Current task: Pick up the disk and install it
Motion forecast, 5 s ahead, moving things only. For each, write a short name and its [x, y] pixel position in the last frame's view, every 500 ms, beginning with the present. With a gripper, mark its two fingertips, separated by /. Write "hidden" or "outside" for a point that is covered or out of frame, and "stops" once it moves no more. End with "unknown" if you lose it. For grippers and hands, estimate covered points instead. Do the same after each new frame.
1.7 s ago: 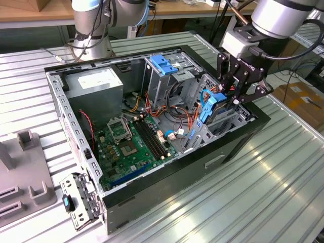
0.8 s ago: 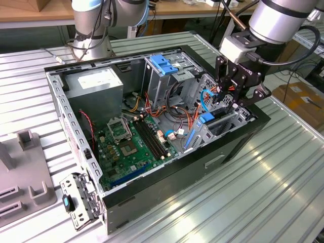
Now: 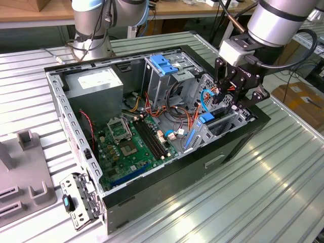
gripper: [219, 102]/[228, 111] [219, 102]/[228, 112] [219, 102]/[228, 112] [219, 102]/[228, 111] [220, 101]/[229, 110] [218, 98]/[228, 108] [214, 94]/[223, 103] [213, 92]/[222, 101] [213, 89]/[222, 98] stops

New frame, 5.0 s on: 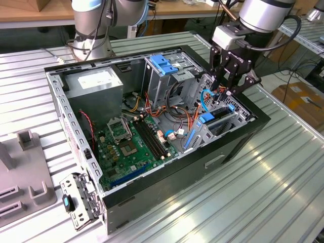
gripper: [215, 89]/[223, 98] [215, 91]/[223, 100] [214, 92]/[223, 100] [214, 92]/[223, 100] [215, 93]/[222, 99] [218, 95]/[219, 97] [218, 95]/[219, 97] [217, 97]/[218, 98] [218, 99]/[219, 101] stops

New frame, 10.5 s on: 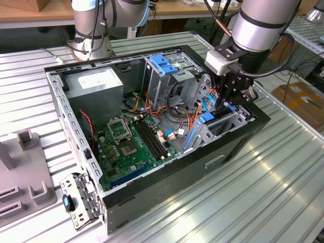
gripper: [220, 105]/[222, 107] [220, 105]/[222, 107] [219, 106]/[221, 108] [219, 107]/[221, 108] [219, 107]/[221, 108] [217, 105]/[223, 111] [216, 103]/[224, 112] [217, 101]/[226, 109] stops

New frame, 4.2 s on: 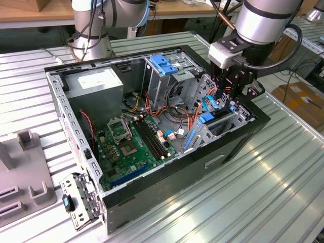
gripper: [219, 98]/[228, 106] [219, 98]/[228, 106] [216, 99]/[225, 108] [213, 100]/[222, 109] [214, 100]/[223, 109] [218, 99]/[227, 107] [223, 97]/[231, 105] [224, 97]/[233, 105] stops

